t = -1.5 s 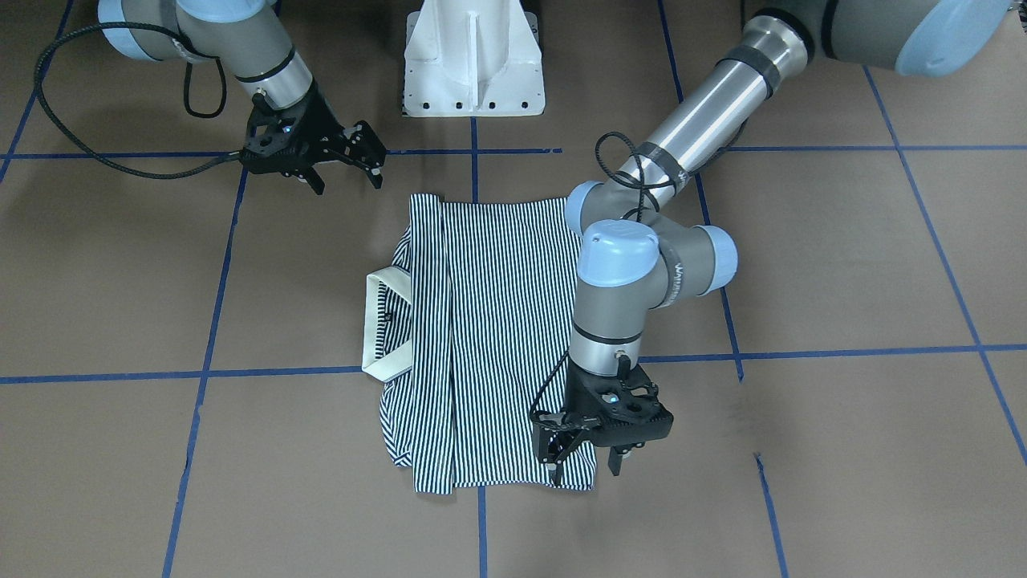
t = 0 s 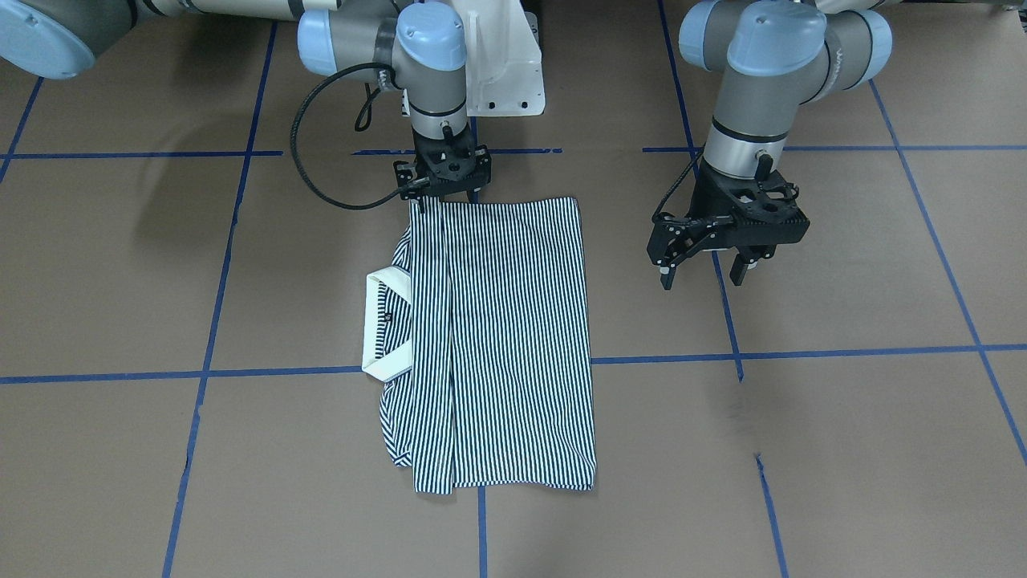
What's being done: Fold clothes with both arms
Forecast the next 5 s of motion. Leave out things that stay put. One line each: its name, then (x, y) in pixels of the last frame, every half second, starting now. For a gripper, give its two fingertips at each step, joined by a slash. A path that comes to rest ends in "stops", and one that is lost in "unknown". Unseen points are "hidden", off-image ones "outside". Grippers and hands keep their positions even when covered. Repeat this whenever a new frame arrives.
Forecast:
robot's right gripper: (470, 202)/(423, 212) (455, 201)/(425, 209) (444, 209)/(425, 213) (423, 213)/(423, 213) (404, 204)/(404, 204) (388, 207)/(387, 208) (416, 214)/(374, 225) (441, 225)/(390, 238) (430, 227)/(380, 240) (386, 243)/(333, 255) (337, 248)/(279, 262)

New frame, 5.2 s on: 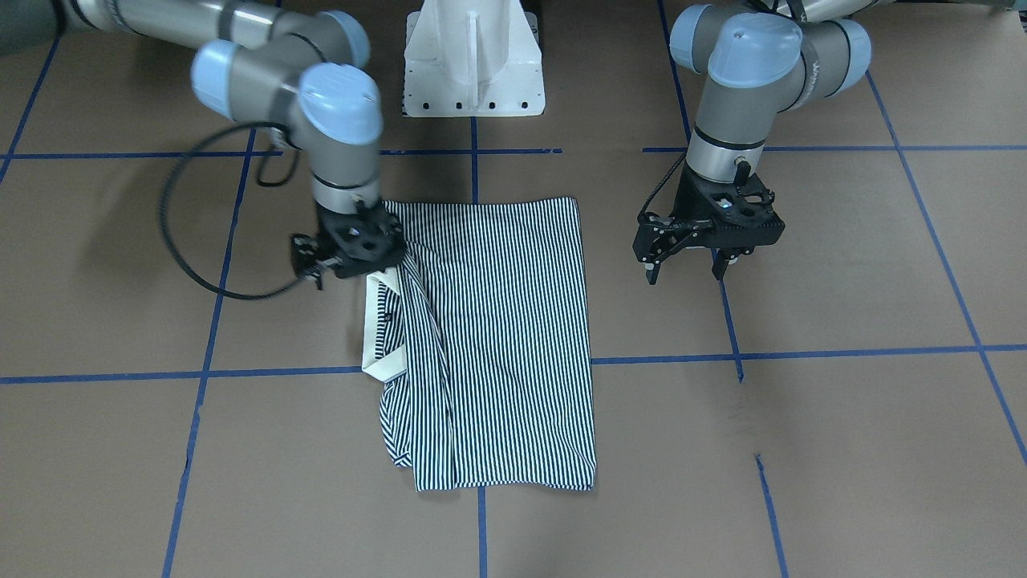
robot's right gripper: (379, 271)/(322, 286) (443, 320)/(388, 337) (439, 326)/(385, 341) (429, 329)/(375, 344) (284, 339)/(217, 358) (304, 360)/(234, 380) (422, 402)/(357, 423) (450, 413)/(392, 435) (431, 430)/(372, 450) (354, 479)/(285, 501) (349, 438)/(279, 456)

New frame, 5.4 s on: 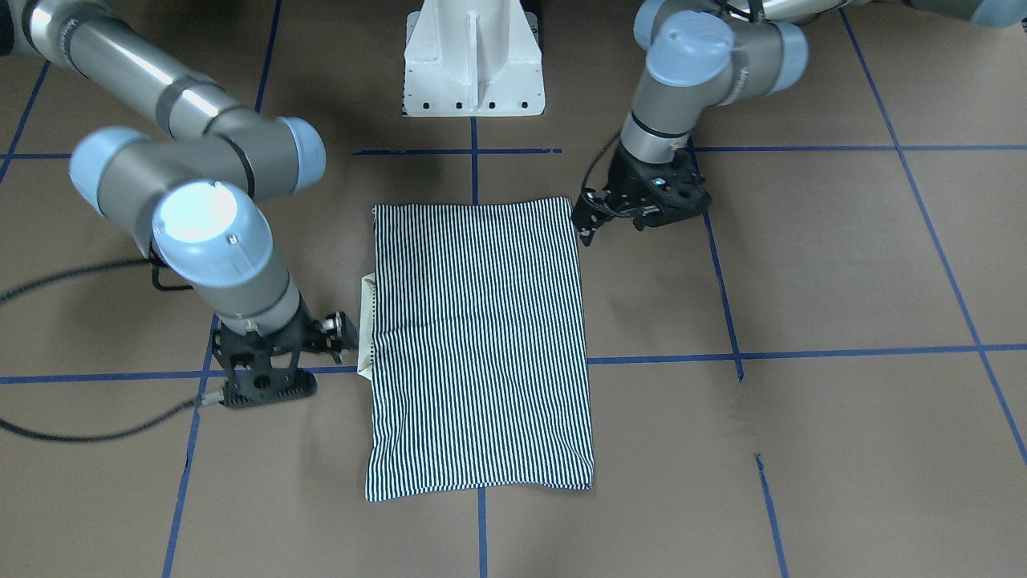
robot's left gripper: (635, 230)/(586, 243) (592, 202)/(551, 224) (583, 203)/(546, 226) (574, 208)/(547, 225) (556, 215)/(555, 215) stops
robot's right gripper: (337, 360)/(268, 371) (316, 284)/(246, 290) (319, 276)/(250, 281) (320, 276)/(251, 280) (324, 272)/(256, 275) (383, 235)/(323, 223) (432, 211)/(386, 188) (430, 224)/(392, 195) (440, 233)/(404, 202) (438, 237)/(402, 206) (429, 233)/(408, 215)

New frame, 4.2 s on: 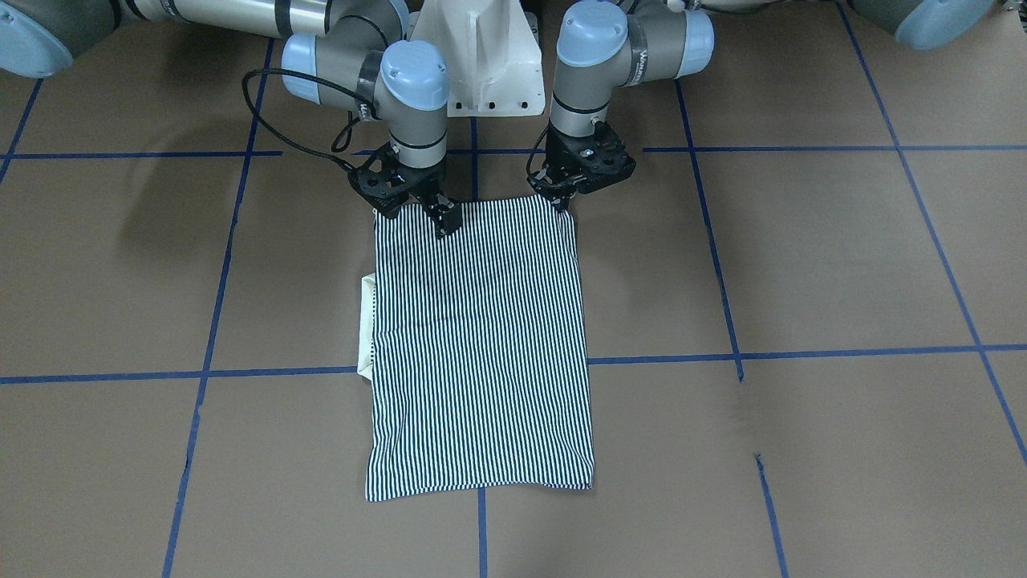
striped shirt with white collar: (478, 347) (478, 346) (478, 346) (478, 345) (482, 308) (486, 280) (487, 298) (488, 316) (488, 333) stops
robot's left gripper: (559, 210)/(558, 210) (559, 210)/(558, 210) (559, 210)/(559, 211) (558, 209)/(557, 210) (558, 191)/(557, 191) (552, 135)/(551, 135) (566, 173)/(565, 173) (577, 242)/(576, 243) (609, 344)/(596, 349) (669, 377)/(617, 398) (718, 362)/(662, 378)
robot's right gripper: (441, 236)/(405, 205) (436, 237)/(401, 206) (424, 228)/(413, 219) (424, 223)/(422, 221) (425, 208)/(423, 206) (425, 154)/(423, 152) (422, 197)/(419, 196) (437, 289)/(434, 287) (442, 387)/(431, 382) (450, 433)/(397, 411) (477, 380)/(414, 374)

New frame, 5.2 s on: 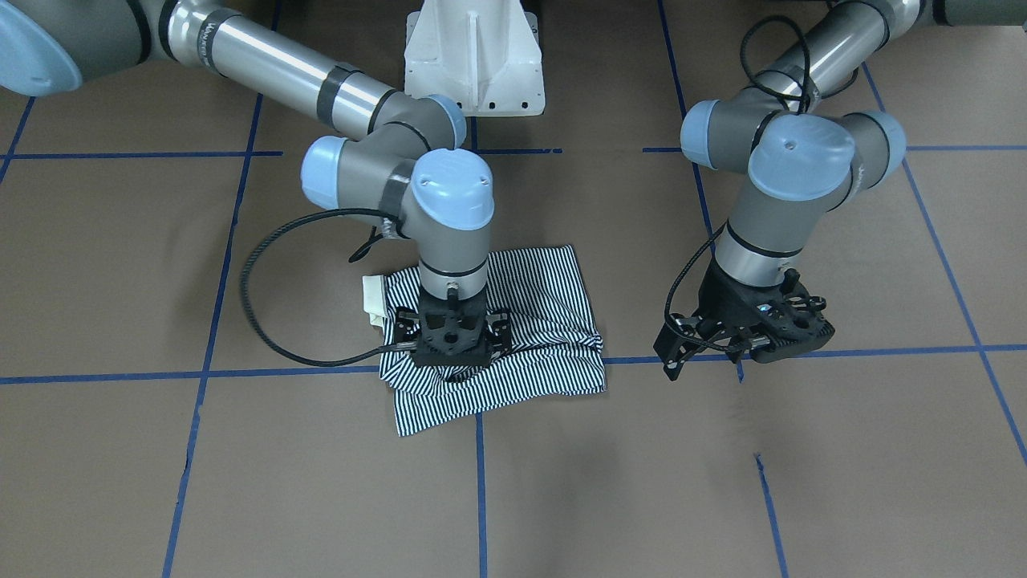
robot's left gripper: (731, 360)/(674, 375) (738, 357)/(680, 372) (740, 357)/(682, 372) (818, 376)/(754, 388) outside/(978, 345) outside outside outside outside outside outside
robot's right gripper: (484, 362)/(423, 363) (455, 382)/(397, 391) (388, 448)/(323, 462) (316, 479)/(238, 499) (43, 416)/outside outside outside outside outside outside outside

